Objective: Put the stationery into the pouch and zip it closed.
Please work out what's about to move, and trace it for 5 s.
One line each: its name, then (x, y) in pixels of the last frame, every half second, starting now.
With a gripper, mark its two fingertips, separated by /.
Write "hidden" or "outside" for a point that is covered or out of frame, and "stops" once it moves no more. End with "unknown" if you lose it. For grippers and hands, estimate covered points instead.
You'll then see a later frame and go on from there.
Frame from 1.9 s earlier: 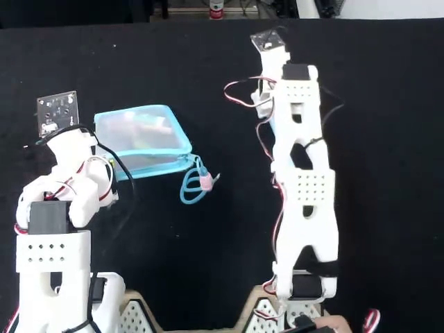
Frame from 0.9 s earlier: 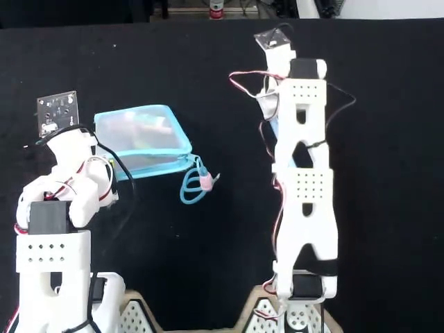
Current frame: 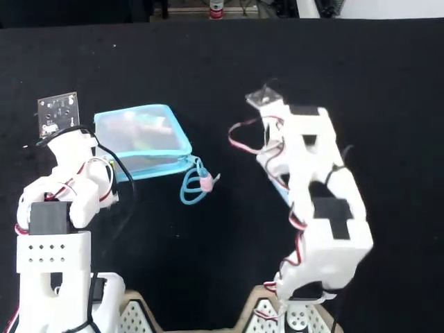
light blue pen: (284, 192) (284, 196) (282, 200) (263, 186) (219, 168) (183, 157) (176, 159) (175, 159) (169, 164) (162, 170) (151, 161)
right gripper: (275, 185)/(286, 179) (275, 189)/(286, 182) (273, 192)/(283, 185) (251, 179)/(262, 171) (207, 166)/(219, 155) (176, 158)/(189, 145) (173, 160)/(185, 147) (173, 160)/(185, 148) (167, 166)/(179, 154) (160, 174)/(171, 161) (143, 164)/(153, 151)

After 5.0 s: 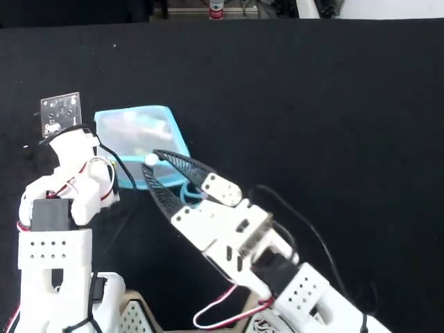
light blue pen: (151, 161) (151, 159) (162, 157) (152, 153) (149, 157) (155, 172) (156, 173) (149, 170) (143, 157) (140, 151) (138, 148)
right gripper: (143, 164)/(153, 151) (142, 162)/(153, 149) (157, 160)/(169, 146) (144, 157)/(156, 144) (143, 161)/(157, 148) (152, 181)/(173, 167) (151, 179)/(163, 165) (143, 177)/(153, 163) (144, 183)/(165, 157) (156, 184)/(179, 156) (169, 183)/(192, 157)

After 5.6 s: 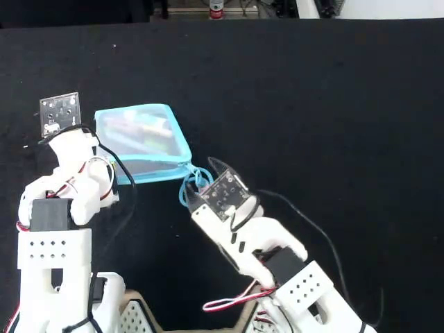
right gripper: (185, 182)/(208, 157) (191, 177)/(201, 166) (202, 169)/(208, 163) (200, 169)/(205, 163) (193, 172)/(199, 164) (191, 181)/(203, 165) (194, 198)/(221, 165) (194, 193)/(225, 159) (193, 183)/(225, 151) (192, 177)/(218, 152) (191, 176)/(207, 160)

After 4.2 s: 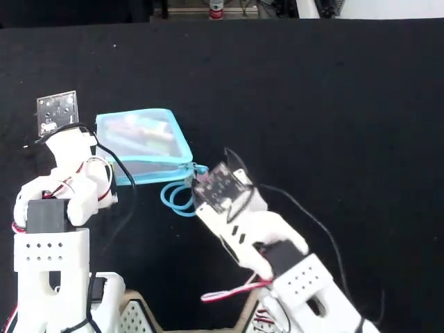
translucent blue zipper pouch: (143, 146) (143, 146) (143, 146) (144, 147) (146, 148) (142, 149) (134, 151) (127, 152) (119, 151) (103, 136) (114, 133)
light blue pen: (137, 146) (137, 146) (137, 146) (138, 148) (140, 152) (137, 154) (131, 154) (125, 153) (121, 152) (103, 138) (114, 134)
left gripper: (106, 159)/(111, 160) (106, 159)/(111, 160) (106, 159)/(111, 160) (105, 157)/(110, 159) (102, 154)/(107, 155) (99, 150)/(104, 151) (94, 147)/(100, 147) (83, 142)/(94, 141) (50, 133)/(80, 130) (62, 156)/(94, 154) (77, 145)/(107, 141)
right gripper: (193, 178)/(225, 148) (192, 177)/(214, 155) (191, 176)/(202, 163) (191, 172)/(196, 164) (192, 165)/(197, 156) (184, 160)/(189, 152) (171, 158)/(176, 151) (159, 156)/(164, 149) (151, 154)/(156, 146) (146, 147)/(151, 140) (151, 156)/(156, 149)

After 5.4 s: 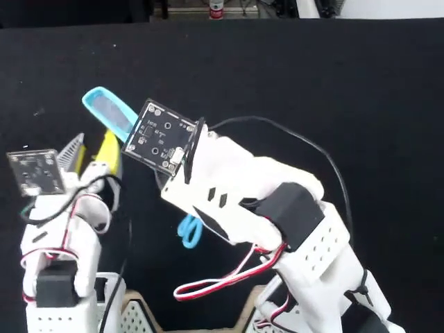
translucent blue zipper pouch: (123, 128) (128, 126) (127, 129) (126, 129) (126, 128) (126, 128) (136, 126) (146, 125) (150, 128) (151, 132) (153, 134)
light blue pen: (123, 128) (128, 126) (127, 130) (126, 129) (126, 129) (126, 128) (136, 127) (146, 126) (150, 128) (150, 132) (152, 134)
left gripper: (83, 134)/(110, 128) (126, 168)/(160, 180) (137, 163)/(169, 187) (134, 162)/(166, 185) (131, 162)/(163, 182) (128, 161)/(160, 179) (132, 159)/(154, 172) (136, 157)/(149, 166) (136, 160)/(146, 165) (136, 164)/(145, 169) (138, 167)/(147, 171)
right gripper: (154, 163)/(160, 155) (149, 160)/(155, 152) (153, 166)/(159, 158) (152, 165)/(158, 157) (152, 164)/(158, 157) (151, 164)/(157, 156) (152, 163)/(158, 156) (152, 163)/(158, 155) (160, 152)/(166, 144) (170, 139)/(178, 130) (168, 147)/(183, 129)

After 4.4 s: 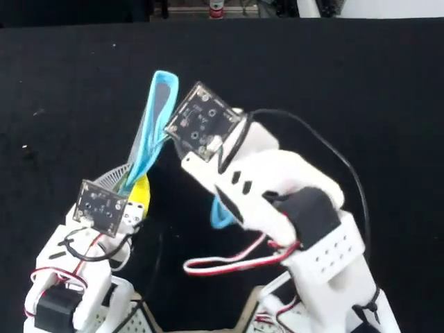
translucent blue zipper pouch: (151, 131) (153, 133) (155, 136) (157, 138) stops
light blue pen: (150, 132) (152, 134) (154, 136) (156, 138) stops
left gripper: (135, 164)/(145, 169) (137, 166)/(147, 170) (139, 168)/(149, 172) (142, 171)/(151, 174) stops
right gripper: (171, 137)/(177, 130) (168, 145)/(182, 129) (166, 153)/(188, 129) (164, 161)/(193, 128) (168, 157)/(187, 132) (171, 153)/(181, 136) (173, 150)/(184, 131) (176, 145)/(188, 127) (175, 138)/(185, 122) (184, 126)/(196, 111) (189, 107)/(201, 93)

